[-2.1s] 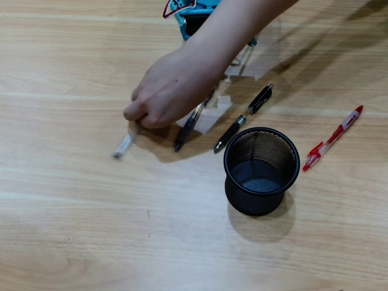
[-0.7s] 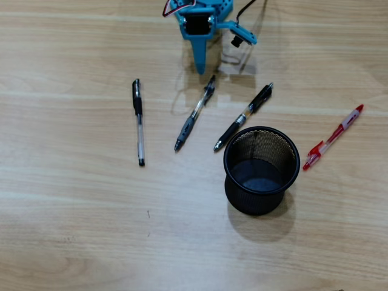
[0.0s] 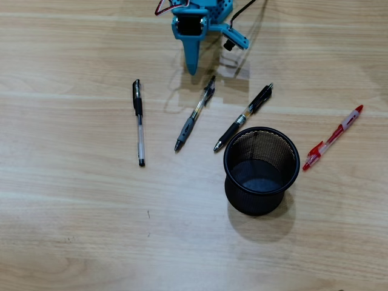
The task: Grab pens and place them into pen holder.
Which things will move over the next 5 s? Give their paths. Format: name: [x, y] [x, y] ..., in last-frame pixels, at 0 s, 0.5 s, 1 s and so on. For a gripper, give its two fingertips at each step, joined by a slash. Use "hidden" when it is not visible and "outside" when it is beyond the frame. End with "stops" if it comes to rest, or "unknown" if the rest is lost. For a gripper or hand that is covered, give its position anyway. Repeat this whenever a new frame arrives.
clear pen with black cap: [139, 122] [139, 122] [139, 122] [139, 122] [139, 122] [140, 122] [143, 121] [147, 120] [155, 104] [172, 68] [229, 70]
blue robot gripper: [192, 75]/[193, 73] [187, 57]/[188, 55] [181, 59]/[183, 57] [166, 74]/[172, 74] [147, 89]/[159, 87] [129, 108]/[147, 103] [135, 113]/[149, 109] [141, 118]/[151, 115] [150, 107]/[159, 104] [164, 72]/[176, 69] [220, 78]/[236, 76]

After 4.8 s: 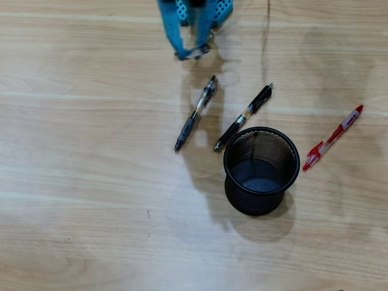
clear pen with black cap: [191, 54] [287, 95] [292, 144] [268, 162] [255, 173] stops
gray grip retractable pen: [195, 113] [195, 113] [195, 113] [195, 113] [195, 113] [195, 113] [195, 113] [195, 113] [195, 113] [195, 109] [193, 98]
blue robot gripper: [182, 59]/[198, 58] [278, 107]/[292, 103] [284, 153]/[298, 149] [278, 151]/[292, 146] [273, 128]/[281, 128] [241, 67]/[247, 68] [225, 93]/[231, 94] [204, 104]/[221, 104] [183, 114]/[211, 115] [172, 117]/[204, 118] [176, 109]/[200, 109]

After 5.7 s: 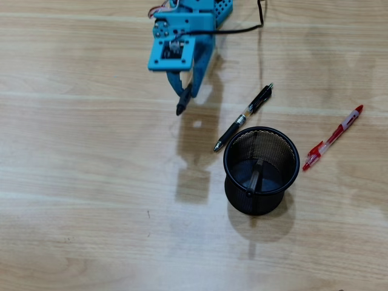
clear pen with black cap: [256, 174] [256, 174] [256, 174] [256, 174] [244, 168] [252, 174] [255, 176] stops
gray grip retractable pen: [192, 82] [256, 85] [290, 103] [297, 121] [258, 156] [254, 157] stops
blue robot gripper: [182, 97]/[194, 97] [251, 90]/[266, 87] [286, 108]/[303, 103] [293, 126]/[309, 121] [277, 136]/[308, 127] [269, 100]/[280, 98] [253, 69]/[263, 71] [243, 73]/[264, 80] [246, 76]/[269, 86] [251, 85]/[267, 93] [256, 93]/[266, 100]

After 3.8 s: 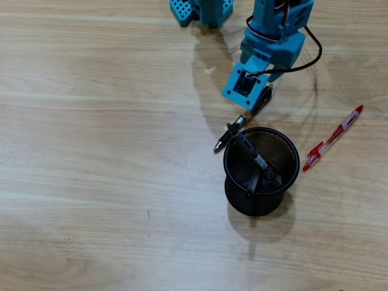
clear pen with black cap: [255, 176] [255, 176] [255, 176] [255, 176] [255, 176] [255, 176] [255, 176] [255, 176] [252, 175] [243, 170] [243, 170]
black retractable pen: [244, 118] [244, 117] [244, 116] [241, 115] [226, 106] [201, 88] [230, 48] [263, 71] [272, 134] [246, 179] [246, 180]
blue robot gripper: [244, 72]/[269, 83] [249, 81]/[268, 90] [254, 90]/[266, 98] [254, 94]/[262, 101] [236, 89]/[245, 96] [204, 80]/[217, 83] [222, 66]/[239, 65] [251, 104]/[269, 100] [267, 148]/[283, 144] [282, 146]/[297, 142] [322, 124]/[328, 123]

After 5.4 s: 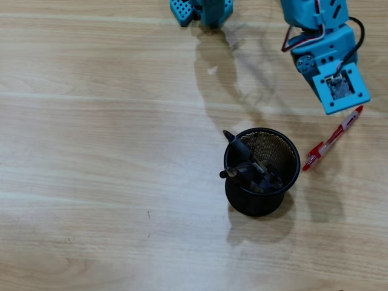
red pen: [333, 138] [333, 138] [333, 138] [333, 138] [334, 138] [327, 139] [313, 138] [326, 117] [368, 105] [309, 77] [287, 95]
blue robot gripper: [330, 106]/[337, 105] [330, 106]/[344, 107] [326, 110]/[353, 112] [319, 119]/[358, 123] [334, 120]/[356, 125] [331, 116]/[343, 120] [310, 111]/[322, 113] [310, 95]/[323, 93] [339, 111]/[352, 108] [279, 103]/[293, 99] [266, 122]/[279, 119]

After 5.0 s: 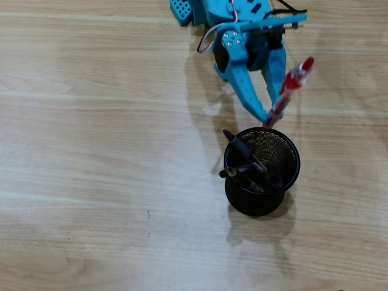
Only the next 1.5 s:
red pen: [287, 95] [272, 147] [264, 159] [262, 153]
blue robot gripper: [266, 122]/[279, 119] [268, 135]/[285, 130] [258, 117]/[267, 115] [219, 92]/[222, 91]

